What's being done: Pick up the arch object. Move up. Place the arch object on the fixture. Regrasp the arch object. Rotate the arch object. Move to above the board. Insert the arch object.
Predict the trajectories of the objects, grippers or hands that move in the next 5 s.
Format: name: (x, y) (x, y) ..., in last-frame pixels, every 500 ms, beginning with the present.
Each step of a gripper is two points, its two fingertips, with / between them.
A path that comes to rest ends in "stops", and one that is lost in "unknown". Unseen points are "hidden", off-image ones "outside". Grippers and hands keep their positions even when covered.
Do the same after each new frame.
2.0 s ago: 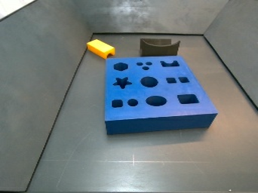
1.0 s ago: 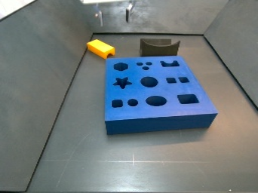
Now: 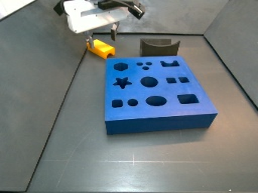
yellow arch block: (101, 49) (101, 49) (101, 49) (101, 49) (100, 49) (99, 45) (98, 37) (98, 30) (97, 20) (96, 8) (97, 2)
gripper: (113, 41)/(94, 48) (113, 46)/(95, 54) (108, 51)/(98, 56) (107, 51)/(99, 54) (107, 51)/(99, 55) (106, 49)/(98, 52) (106, 40)/(98, 44) (106, 33)/(97, 36) (105, 23)/(96, 26) (104, 12)/(95, 15) (104, 2)/(94, 4)

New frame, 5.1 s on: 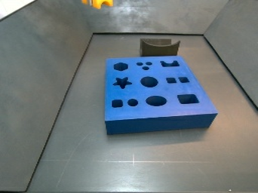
yellow arch block: (97, 1) (106, 3) (115, 5) (122, 5) (129, 4) (135, 2) (141, 3) (147, 4) (151, 4) (153, 10) (153, 24)
gripper: (105, 3)/(94, 5) (114, 6)/(101, 8) (123, 9)/(109, 10) (133, 8)/(119, 9) (138, 5)/(125, 6) (143, 4)/(130, 5) (149, 4)/(136, 5) (156, 4)/(143, 5) (160, 4)/(147, 5) (160, 11)/(148, 11) (159, 26)/(147, 26)

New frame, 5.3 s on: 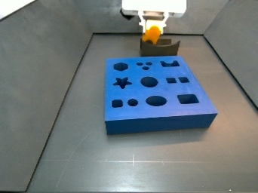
yellow arch block: (153, 32) (158, 40) stops
gripper: (159, 36)/(148, 36) (167, 45)/(146, 44) (171, 35)/(146, 35) (174, 20)/(148, 20) (184, 6)/(154, 4) (185, 2)/outside (184, 2)/outside outside outside outside (176, 6)/(149, 5)

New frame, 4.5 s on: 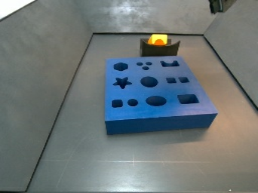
yellow arch block: (158, 40) (158, 40) (158, 40) (158, 40) (157, 40) (154, 38) (145, 23) (134, 6) hidden hidden hidden
gripper: outside (176, 6)/(149, 5) (172, 23)/(147, 22) (170, 35)/(147, 35) (170, 42)/(147, 43) (161, 39)/(151, 39) (152, 23)/(141, 23) (141, 6)/(129, 6) outside outside outside

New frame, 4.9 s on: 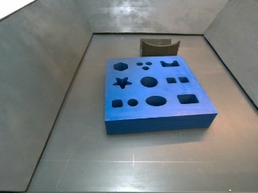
yellow arch block: hidden (110, 0) (105, 1) (102, 2) stops

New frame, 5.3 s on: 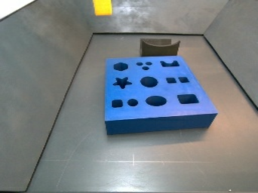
yellow arch block: (102, 3) (103, 12) (103, 21) (103, 31) (104, 41) stops
gripper: outside (97, 7)/(109, 6) (98, 19)/(110, 18) (100, 30)/(111, 29) (94, 35)/(119, 33) (92, 22)/(118, 20) (91, 22)/(117, 18) (93, 23)/(115, 16) (96, 25)/(112, 15) (100, 25)/(108, 15) (105, 25)/(104, 15)

